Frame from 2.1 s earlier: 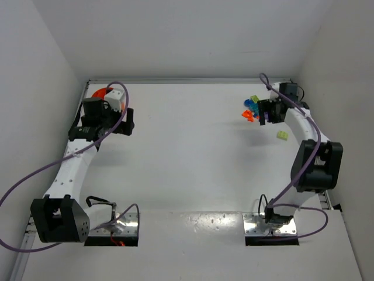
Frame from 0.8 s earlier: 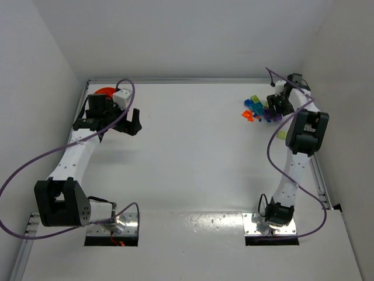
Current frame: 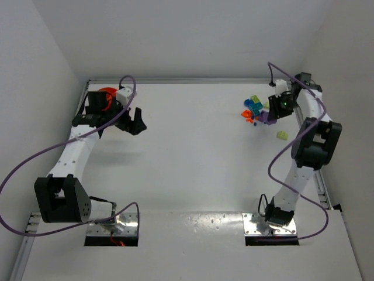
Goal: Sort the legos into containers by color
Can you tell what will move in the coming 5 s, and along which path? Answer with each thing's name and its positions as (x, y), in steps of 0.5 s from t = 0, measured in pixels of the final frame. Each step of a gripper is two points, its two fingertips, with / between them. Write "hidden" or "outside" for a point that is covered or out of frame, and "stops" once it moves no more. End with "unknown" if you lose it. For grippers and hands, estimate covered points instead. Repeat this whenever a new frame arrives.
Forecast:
rounded purple lego: (271, 119) (225, 120) (201, 130) (193, 134) (191, 136) (189, 137) (175, 133) (169, 130) (173, 131) (147, 87) (110, 98)
robot's left gripper: (132, 118)/(146, 127) (161, 116)/(167, 126) (180, 124)/(183, 131) (183, 130)/(186, 136) (185, 131)/(186, 135) (185, 135)/(185, 137) (169, 129)/(170, 131) (165, 128)/(165, 130) (170, 129)/(169, 133) (140, 86)/(145, 88) (104, 96)/(111, 97)
robot's right gripper: (269, 119)/(274, 118) (227, 122)/(228, 120) (199, 133)/(199, 131) (193, 136)/(193, 135) (192, 137)/(192, 135) (191, 139)/(192, 136) (199, 135)/(202, 128) (206, 136)/(210, 130) stops

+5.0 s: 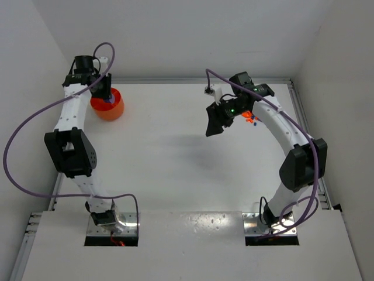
rounded purple lego: (109, 98) (101, 101) (102, 103) (102, 103) (102, 103) (103, 105) (103, 105) (103, 105) (103, 105) (103, 104) (103, 101)
robot's left gripper: (104, 96)/(111, 97) (95, 99)/(102, 99) (97, 101)/(104, 101) (97, 101)/(104, 101) (97, 101)/(106, 101) (98, 100)/(108, 99) (92, 100)/(102, 99) (94, 103)/(105, 102) (96, 104)/(104, 103) (97, 103)/(104, 102) (95, 98)/(102, 97)

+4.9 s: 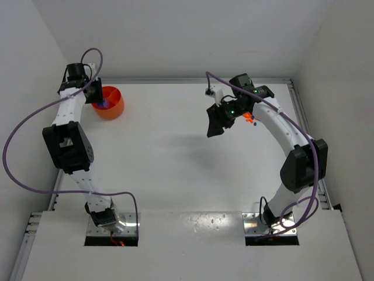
rounded purple lego: (103, 103) (102, 94) (103, 98) (103, 103) (103, 104) (103, 104) (104, 104) (108, 107) hidden hidden hidden
robot's left gripper: (97, 101)/(103, 100) (95, 92)/(101, 93) (97, 91)/(102, 95) (99, 98)/(104, 102) (100, 100)/(105, 104) (100, 98)/(104, 102) (100, 98)/(105, 103) (100, 92)/(109, 100) (130, 100)/(140, 109) (140, 101)/(150, 109) (140, 102)/(151, 110)
robot's right gripper: (208, 135)/(214, 129) (208, 135)/(214, 129) (208, 135)/(214, 129) (208, 135)/(214, 129) (208, 135)/(214, 129) (208, 135)/(214, 129) (208, 135)/(214, 129) (210, 136)/(216, 130) (240, 119)/(250, 116) (254, 114)/(265, 115) (256, 120)/(266, 122)

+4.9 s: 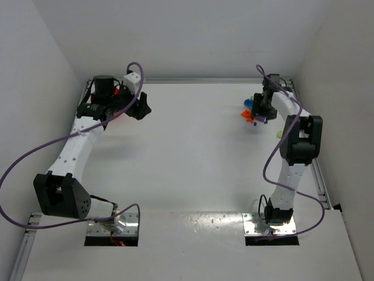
small purple lego brick: (263, 116) (263, 116) (263, 117) (263, 119) (250, 115) (225, 114) (209, 128) (201, 139) (193, 148) stops
robot's left gripper: (140, 102)/(151, 110) (141, 102)/(151, 109) (142, 103)/(152, 110) (142, 104)/(152, 111) (144, 106)/(154, 113) (161, 120)/(165, 130) (182, 128)/(183, 144) (190, 135)/(188, 150) (190, 142)/(188, 150) (191, 144)/(190, 150) (191, 146)/(190, 150)
robot's right gripper: (256, 118)/(267, 119) (258, 118)/(268, 121) (258, 117)/(269, 119) (262, 118)/(268, 120) (256, 122)/(261, 123) (225, 118)/(226, 118) (205, 139)/(205, 140) (201, 150)/(201, 150) (199, 153)/(199, 153) stops

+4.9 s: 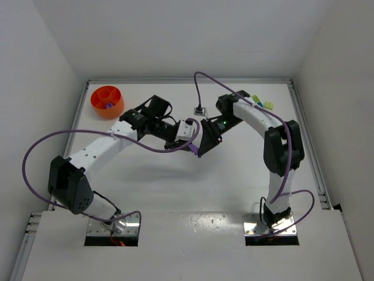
small purple lego brick: (195, 150) (168, 133) (136, 110) (112, 103) (102, 101) (99, 102) (99, 104) (100, 105) (99, 105) (98, 104) (102, 105)
robot's left gripper: (191, 146)/(190, 150) (172, 135)/(172, 139) (128, 103)/(130, 107) (101, 100)/(103, 103) (95, 101)/(97, 103) (91, 100)/(93, 103) (91, 102)/(94, 105) (94, 100)/(99, 106) (83, 89)/(90, 94) (80, 91)/(92, 93) (84, 97)/(96, 98)
robot's right gripper: (199, 154)/(200, 155) (206, 146)/(208, 145) (213, 138)/(217, 137) stops

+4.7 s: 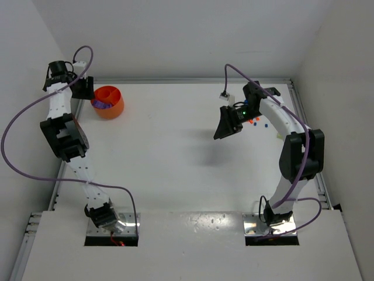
rounded purple lego: (108, 107) (111, 107) (114, 107) (118, 102) (116, 94) hidden (117, 94) stops
small purple lego brick: (98, 104) (104, 106) (111, 108) (118, 104) (119, 93) hidden (120, 94) stops
robot's left gripper: (83, 95)/(95, 97) (86, 99)/(97, 100) (93, 109)/(103, 111) (102, 112)/(113, 113) (101, 106)/(117, 109) (107, 109)/(122, 110) (107, 106)/(122, 108) (104, 99)/(120, 102) (94, 82)/(113, 88) (108, 93)/(127, 100) (116, 97)/(134, 105)
robot's right gripper: (215, 138)/(220, 137) (215, 138)/(220, 137) (215, 138)/(220, 137) (215, 138)/(220, 137) (215, 138)/(220, 138) (216, 139)/(220, 139) (216, 139)/(220, 139) (216, 139)/(220, 139) (219, 139)/(225, 138) (244, 126)/(250, 124) (263, 103)/(268, 101)

